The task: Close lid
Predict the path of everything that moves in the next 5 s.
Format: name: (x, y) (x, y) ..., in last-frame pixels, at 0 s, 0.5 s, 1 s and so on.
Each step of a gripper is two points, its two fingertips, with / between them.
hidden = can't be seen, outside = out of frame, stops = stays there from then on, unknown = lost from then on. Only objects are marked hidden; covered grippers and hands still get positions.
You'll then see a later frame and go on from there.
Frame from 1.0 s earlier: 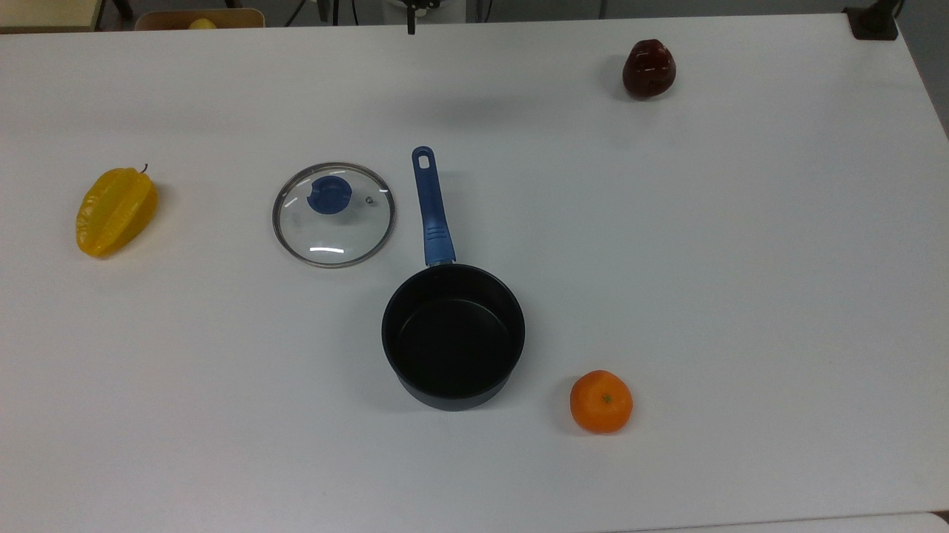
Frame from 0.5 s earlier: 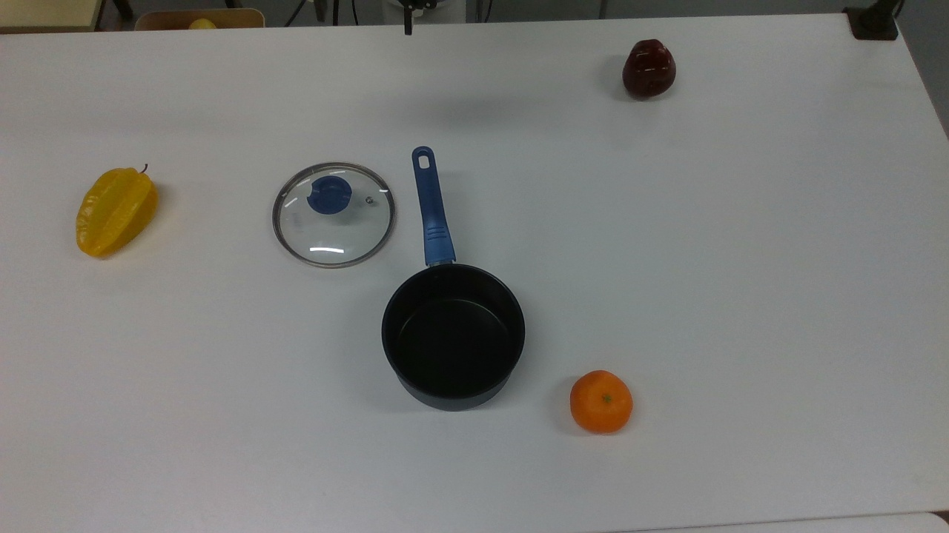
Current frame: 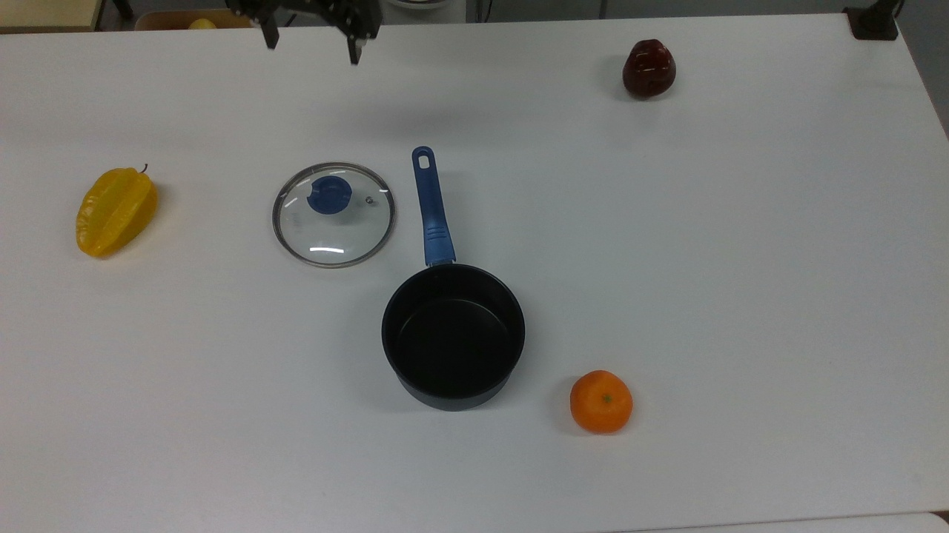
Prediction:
glass lid with blue knob: (334, 215) (334, 215) (334, 215) (334, 215) (322, 220) (294, 210) (379, 246) (444, 310) (452, 325) stops
gripper: (277, 46)/(352, 60) (289, 139)/(355, 151) (300, 180)/(361, 190) (313, 188)/(353, 195) (309, 193)/(349, 200) (268, 180)/(312, 189) (349, 214)/(401, 216) (416, 279)/(467, 276) (427, 300)/(476, 296) stops

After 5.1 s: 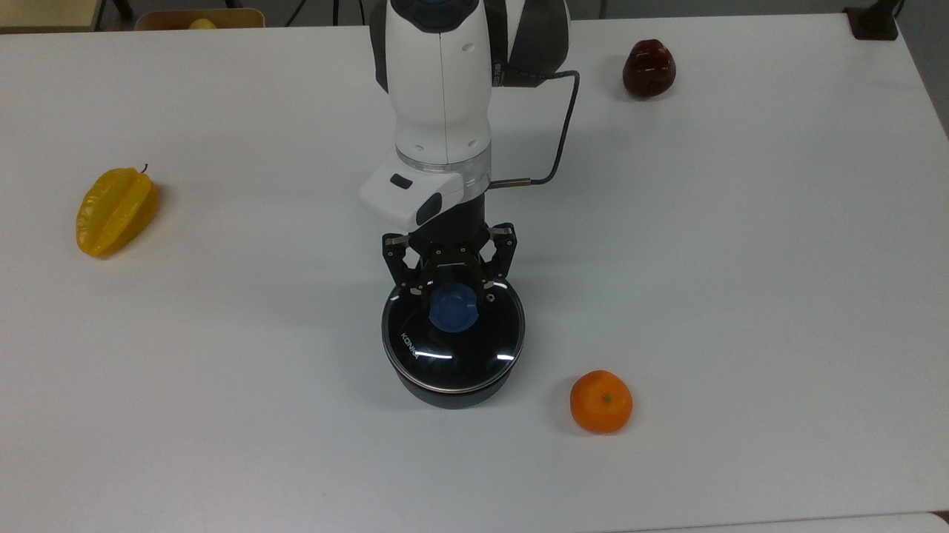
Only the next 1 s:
gripper: (428, 305)/(476, 300) (414, 305)/(487, 298) (383, 211)/(460, 208)

